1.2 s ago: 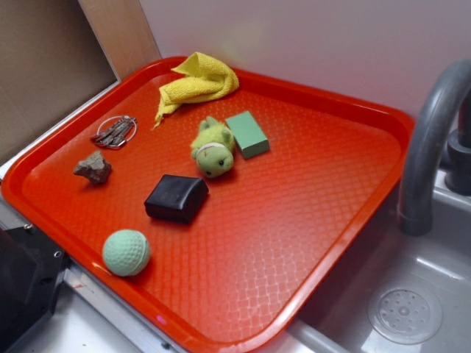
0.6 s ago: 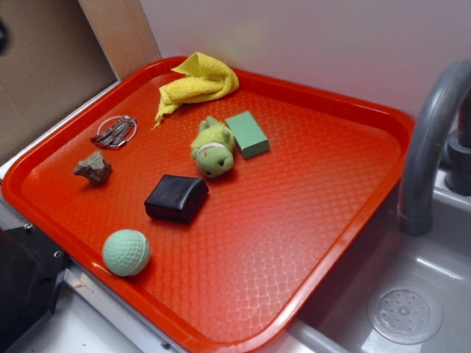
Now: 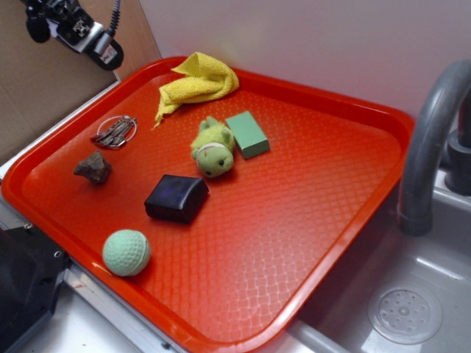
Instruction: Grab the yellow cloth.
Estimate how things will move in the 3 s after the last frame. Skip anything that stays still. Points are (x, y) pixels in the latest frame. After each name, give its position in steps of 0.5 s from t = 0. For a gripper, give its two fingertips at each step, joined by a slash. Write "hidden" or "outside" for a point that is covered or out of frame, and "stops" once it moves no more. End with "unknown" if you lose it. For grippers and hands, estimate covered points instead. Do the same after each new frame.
yellow cloth: (198, 82) (198, 82) (198, 82) (198, 82) (198, 82) (191, 85) (179, 90)
robot's right gripper: (88, 42)/(115, 52) (88, 42)/(115, 52) (129, 65)/(164, 74) (179, 93)/(214, 108) (180, 84)/(210, 95) (190, 82)/(204, 87) (181, 78)/(191, 81)

